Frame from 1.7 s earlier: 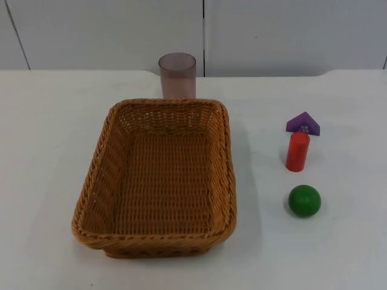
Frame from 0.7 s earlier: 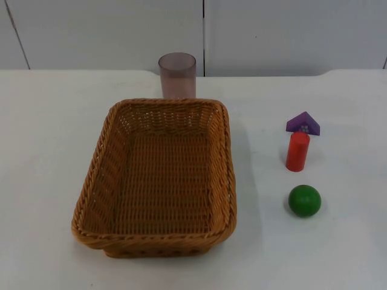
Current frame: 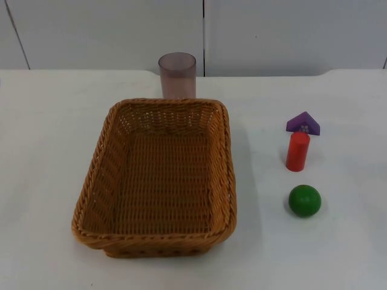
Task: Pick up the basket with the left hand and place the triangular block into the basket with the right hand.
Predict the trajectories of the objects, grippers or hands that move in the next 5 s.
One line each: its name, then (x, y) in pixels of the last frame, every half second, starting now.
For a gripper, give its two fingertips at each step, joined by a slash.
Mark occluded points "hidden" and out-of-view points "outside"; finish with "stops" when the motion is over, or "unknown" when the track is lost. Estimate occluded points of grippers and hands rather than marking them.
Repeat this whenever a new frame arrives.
brown wicker basket: (159, 176) (159, 176) (159, 176) (159, 176) (154, 178) (139, 185) (131, 188) (133, 186) (135, 183) (140, 179) (140, 178)
left gripper: outside outside outside (85, 178)/(124, 181) (90, 163)/(107, 168) (74, 169)/(91, 174) (66, 174)/(83, 179) (68, 173)/(85, 177) (70, 171)/(87, 175) (73, 169)/(90, 173) (73, 168)/(91, 172)
right gripper: outside outside outside outside outside outside outside outside (345, 108)/(349, 83) (309, 135)/(312, 114) (292, 133)/(297, 117)

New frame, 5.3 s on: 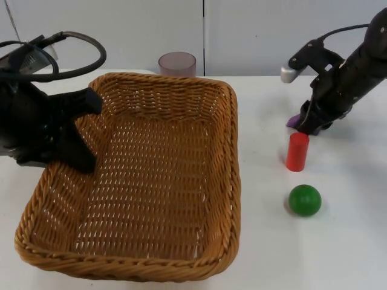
brown wicker basket: (140, 178) (140, 178) (138, 179) (138, 178) (138, 180) (138, 181) (136, 194) (134, 208) (132, 220) stops
purple triangular block: (304, 124) (333, 43) (370, 1) (249, 76) (209, 122) (188, 161) (181, 181) (177, 197) (174, 210) stops
left gripper: (73, 168)/(91, 172) (73, 168)/(91, 172) (73, 168)/(91, 173) (72, 167)/(90, 171) (72, 168)/(90, 172) (73, 169)/(91, 174) (63, 179)/(96, 181) (51, 190)/(102, 189) (41, 200)/(107, 196) outside outside
right gripper: (302, 131)/(304, 118) (328, 48)/(331, 36) outside (220, 100)/(214, 83) (197, 115)/(192, 94) (168, 134)/(165, 106) outside outside outside outside outside

